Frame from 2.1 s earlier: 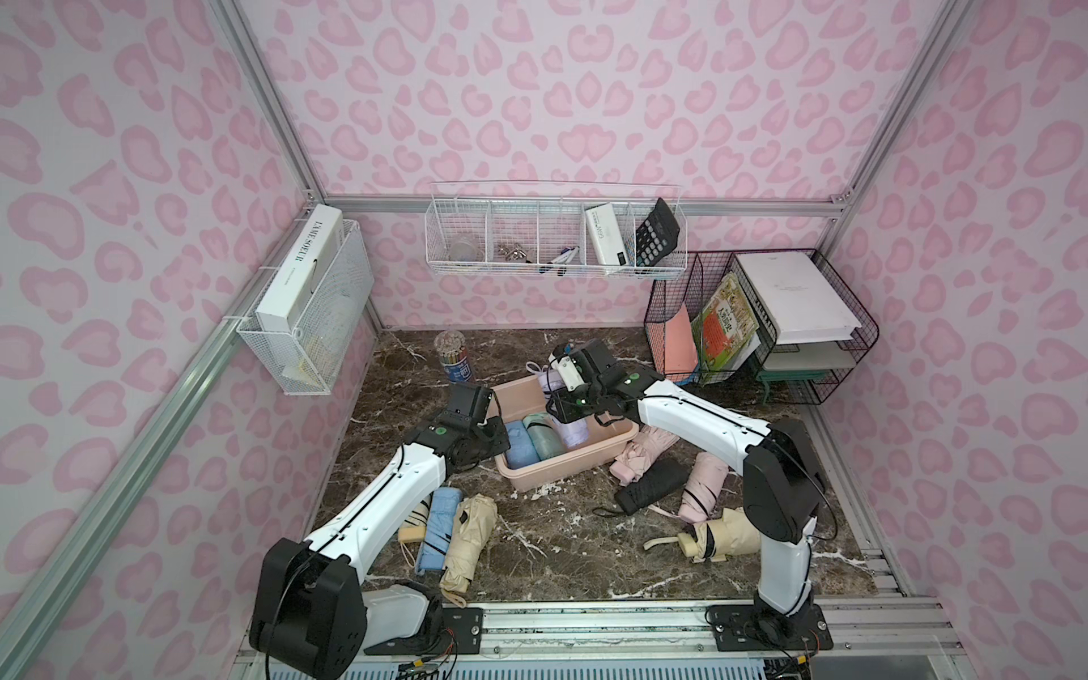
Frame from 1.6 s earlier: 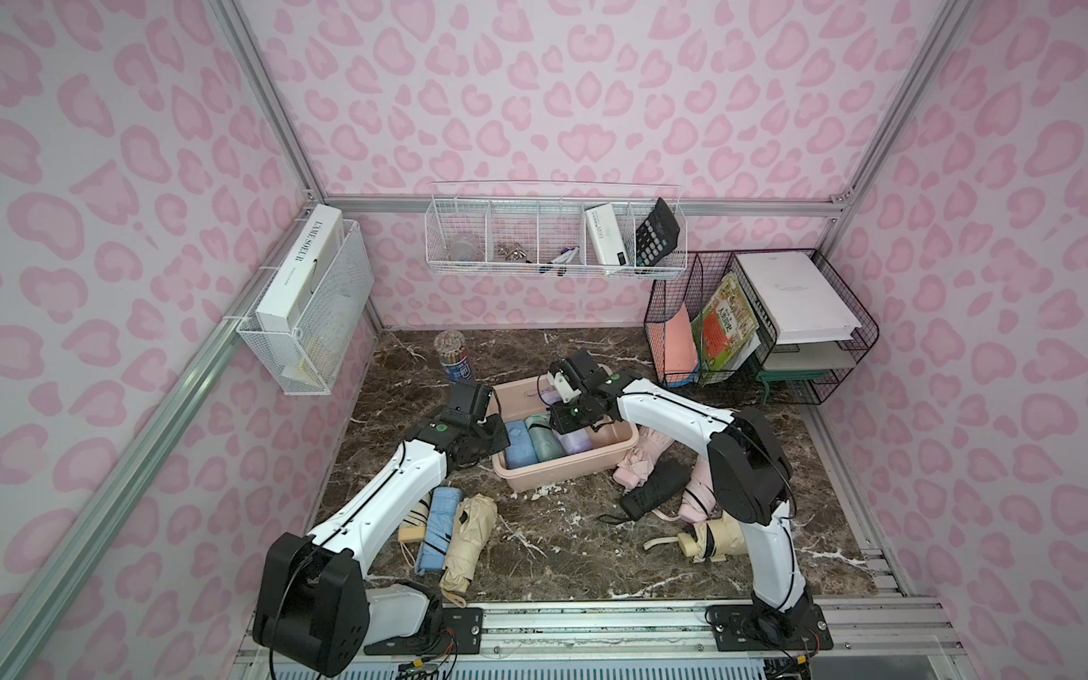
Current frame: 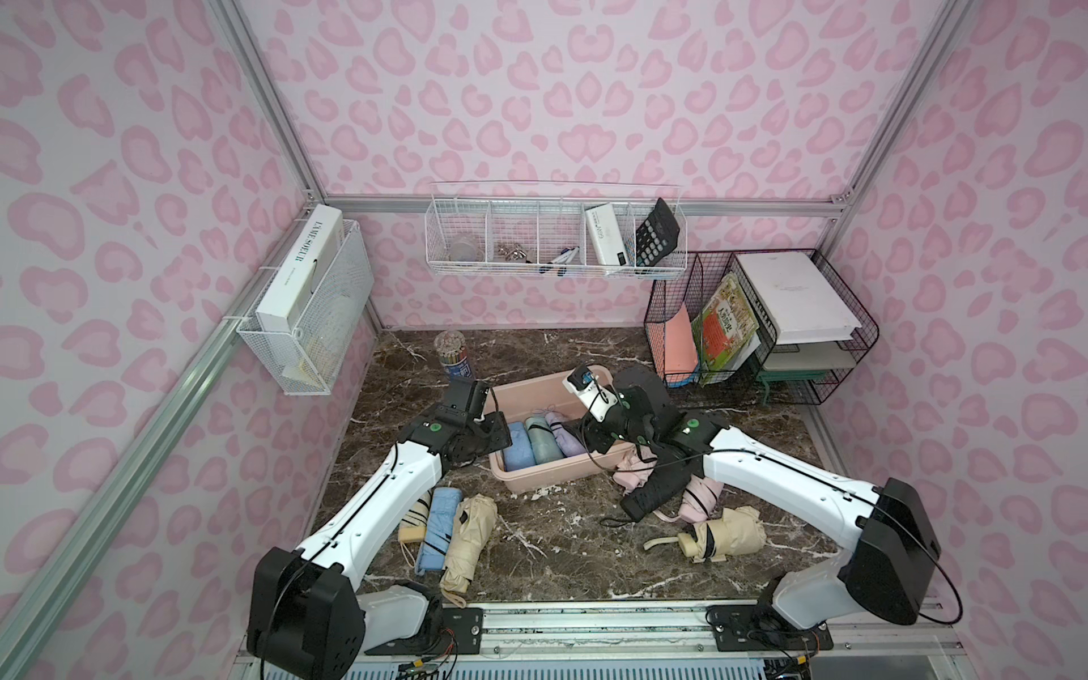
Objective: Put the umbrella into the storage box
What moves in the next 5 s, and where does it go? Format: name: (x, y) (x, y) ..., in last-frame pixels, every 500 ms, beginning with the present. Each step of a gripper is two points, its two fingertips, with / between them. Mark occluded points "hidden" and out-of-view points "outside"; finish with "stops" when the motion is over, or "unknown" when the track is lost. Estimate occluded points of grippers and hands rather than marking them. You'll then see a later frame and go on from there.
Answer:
black folded umbrella: (655, 490) (655, 490) (655, 490) (655, 491) (640, 508) (633, 517) (628, 516) (627, 515) (625, 511) (606, 478) (573, 417)
robot's right gripper: (563, 425)/(583, 401) (611, 488)/(613, 453) (667, 492)/(668, 459) (678, 492)/(678, 462) (660, 512)/(656, 485) (642, 531)/(635, 496) (631, 537)/(623, 506) (630, 537)/(625, 516) (622, 529)/(619, 510) (593, 495)/(594, 476) (560, 418)/(571, 407)

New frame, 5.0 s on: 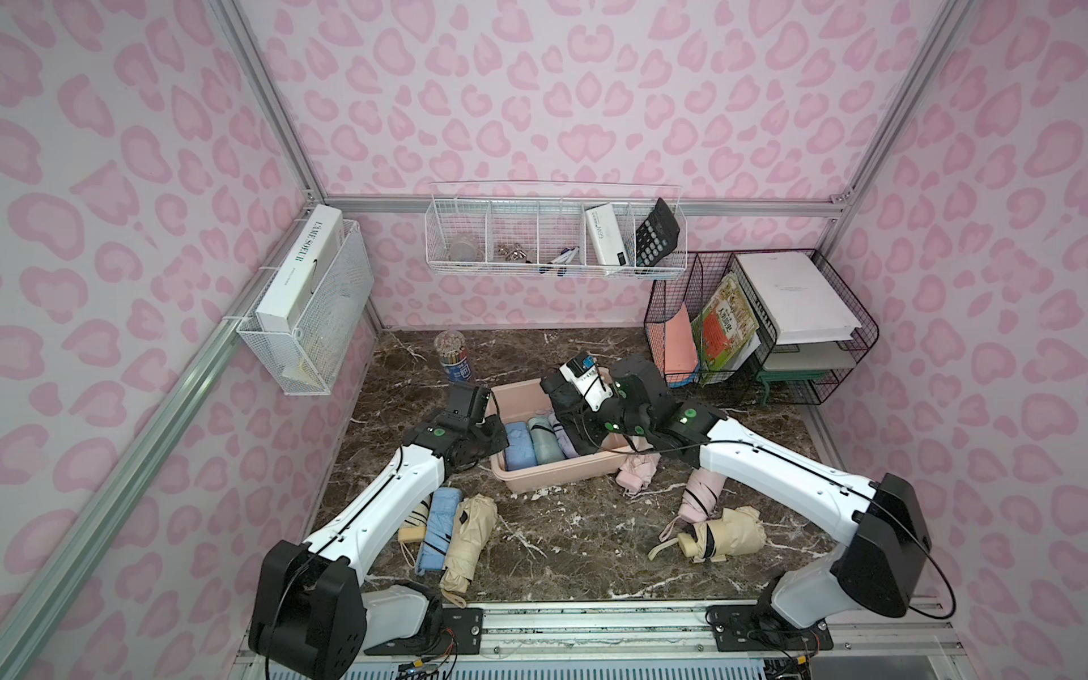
black folded umbrella: (571, 413) (568, 413) (581, 422) (591, 428) stops
robot's left gripper: (494, 438)/(500, 436) (494, 439)/(500, 437) (494, 438)/(500, 436) (494, 438)/(500, 436) (494, 439)/(500, 437) (475, 432)/(503, 421) (439, 467)/(470, 451) (420, 515)/(449, 495) (447, 514)/(462, 502) (460, 511)/(470, 503) (489, 520)/(498, 514)
robot's right gripper: (558, 415)/(569, 404) (556, 405)/(571, 400) (573, 415)/(587, 409) (571, 414)/(592, 406) (577, 394)/(602, 384) (589, 406)/(614, 394) (569, 436)/(588, 413) (542, 487)/(545, 455) (560, 487)/(567, 455) (567, 489)/(575, 458) (566, 495)/(573, 463)

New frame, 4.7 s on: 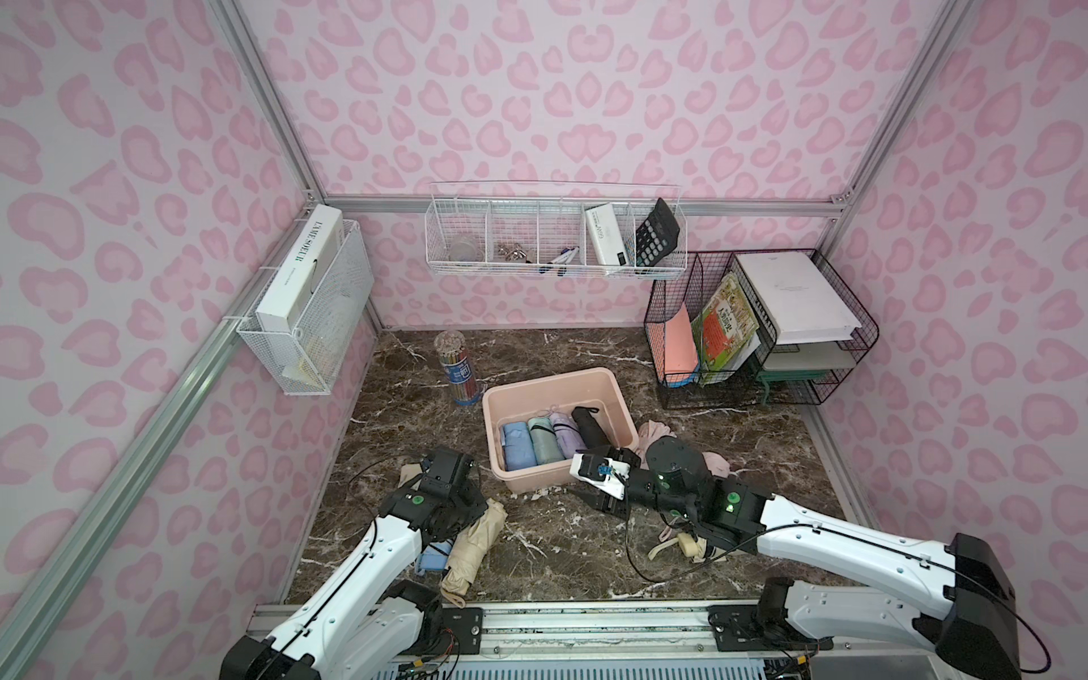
beige folded umbrella: (473, 546) (484, 556) (481, 551) (481, 551) (481, 551) (480, 551) (480, 551) (494, 552) (532, 527) (564, 470) (576, 415)
robot's left gripper: (468, 513)/(478, 506) (494, 521)/(504, 516) (452, 484)/(469, 474) (382, 498)/(404, 480) (373, 506)/(396, 487) (372, 507)/(395, 488) (375, 506)/(397, 486) (376, 502)/(398, 483) (398, 490)/(420, 472) (455, 467)/(481, 452) (475, 455)/(502, 441)
robot's right gripper: (568, 490)/(576, 459) (563, 500)/(569, 467) (540, 538)/(535, 499) (513, 570)/(495, 533) (490, 570)/(470, 537) (484, 575)/(465, 547) (477, 566)/(468, 553) (496, 568)/(490, 557) (530, 552)/(527, 539) (559, 466)/(564, 455) (562, 399)/(570, 396)

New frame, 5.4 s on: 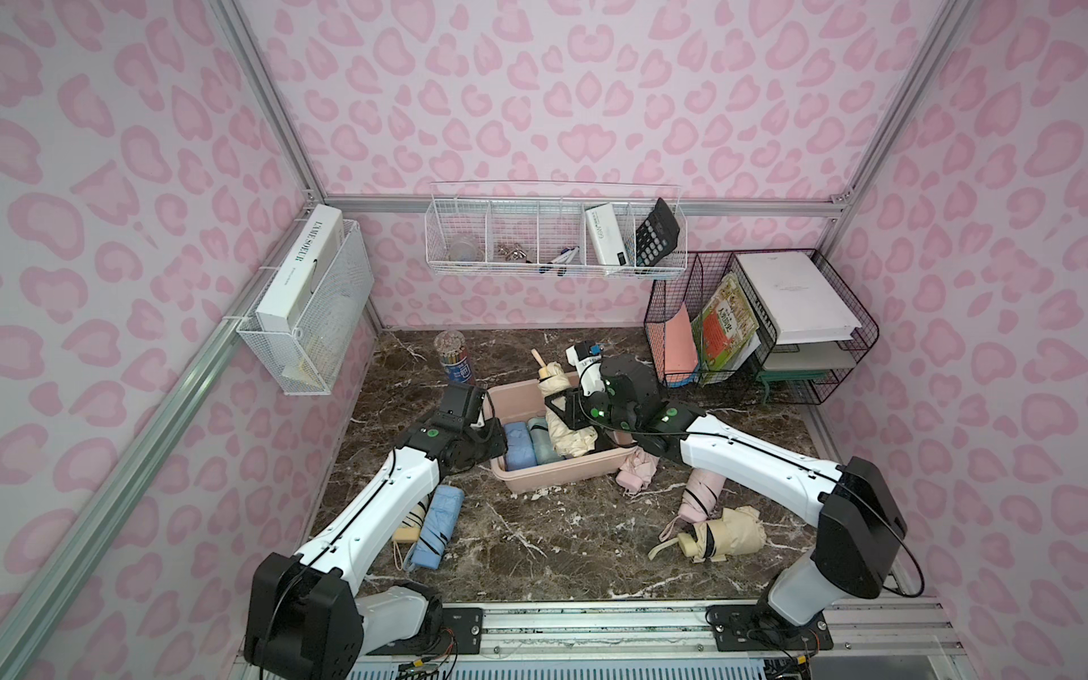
beige folded umbrella: (563, 411) (553, 426) (544, 438) (536, 443) stops
light blue folded umbrella: (437, 527) (437, 527) (437, 527) (437, 527) (437, 527) (437, 527) (437, 528) (442, 532) (454, 539) (463, 544) (464, 544)
robot's left gripper: (493, 446)/(507, 440) (506, 453)/(517, 449) (513, 452)/(526, 448) (487, 442)/(516, 432) (441, 469)/(469, 452) (424, 502)/(451, 479) (425, 497)/(461, 474) (437, 499)/(471, 476) (459, 514)/(492, 490) (450, 516)/(481, 484) (442, 571)/(456, 522)
robot's right gripper: (546, 400)/(553, 399) (531, 416)/(539, 415) (525, 427)/(532, 426) (516, 431)/(537, 429) (528, 429)/(544, 425) (527, 448)/(543, 443) (545, 420)/(566, 411) (568, 408)/(590, 400) (577, 413)/(600, 406) stops

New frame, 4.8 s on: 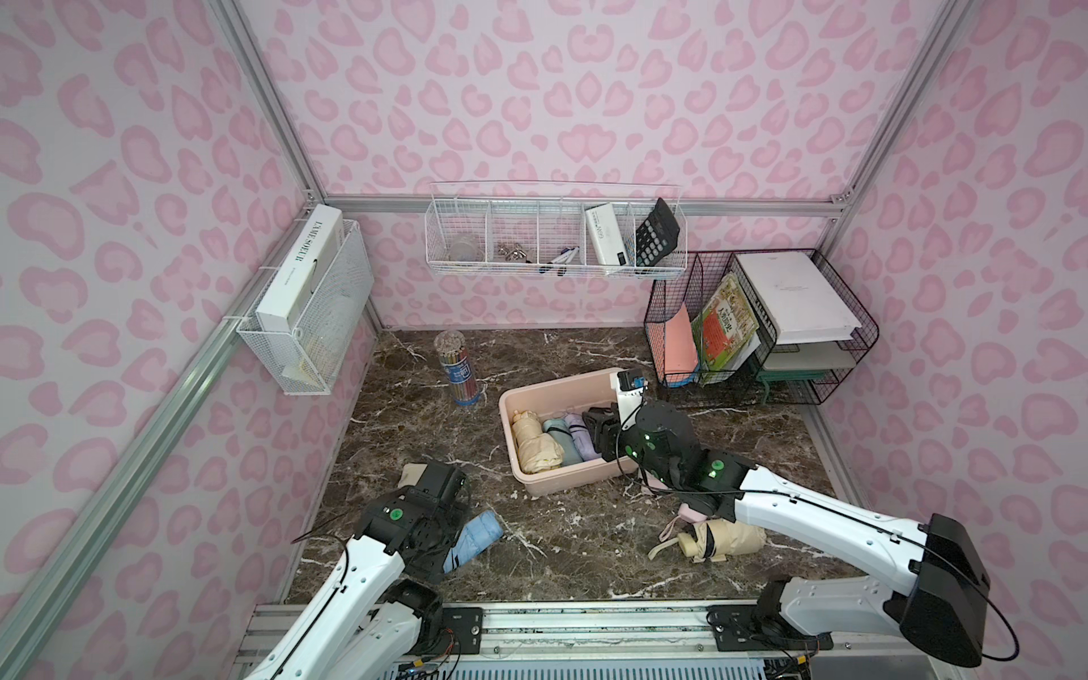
light blue folded umbrella: (464, 544) (464, 544) (464, 544) (464, 544) (463, 543) (457, 535) (453, 509) (469, 466) (489, 444) (497, 438) (504, 435)
robot's left gripper: (439, 565)/(458, 520) (456, 574)/(466, 523) (469, 558)/(473, 511) (464, 575)/(463, 534) (464, 558)/(463, 537) (453, 549)/(454, 533) (441, 514)/(449, 498) (465, 462)/(477, 450) (490, 440)/(501, 429) (496, 437)/(507, 426) (498, 434)/(509, 422)
robot's right gripper: (583, 415)/(607, 408) (583, 417)/(607, 409) (586, 416)/(610, 409) (585, 417)/(608, 410) (584, 418)/(606, 411) (583, 418)/(606, 411) (578, 419)/(601, 411) (540, 438)/(558, 424) (512, 460)/(530, 441) (500, 455)/(517, 440) (502, 445)/(514, 438)

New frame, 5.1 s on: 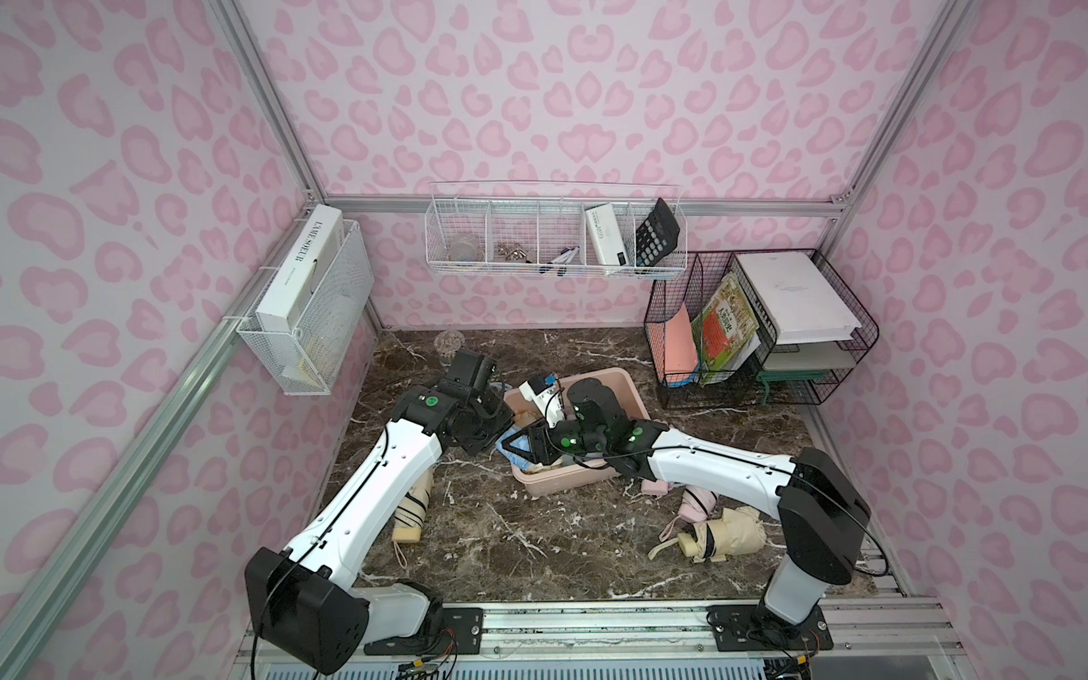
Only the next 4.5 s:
light blue folded umbrella: (505, 435) (519, 427) (563, 418) (573, 427) (565, 431) stops
tan umbrella with black straps: (413, 505) (413, 505) (413, 505) (413, 505) (413, 505) (413, 505) (413, 505) (413, 505) (436, 514) (464, 526)
robot's left gripper: (499, 433)/(510, 421) (495, 430)/(524, 397) (468, 428)/(499, 392) (440, 466)/(471, 427) (435, 474)/(466, 434) (412, 466)/(454, 437) (392, 486)/(436, 464) (398, 496)/(437, 471) (436, 494)/(475, 472) (466, 512)/(507, 490)
robot's right gripper: (504, 443)/(514, 437) (520, 432)/(526, 430) (561, 426)/(568, 425) (571, 436)/(578, 435) (561, 439)/(569, 438) (554, 425)/(574, 421) (560, 422)/(580, 418) (570, 427)/(591, 422) (581, 418)/(602, 413) (586, 420)/(608, 414)

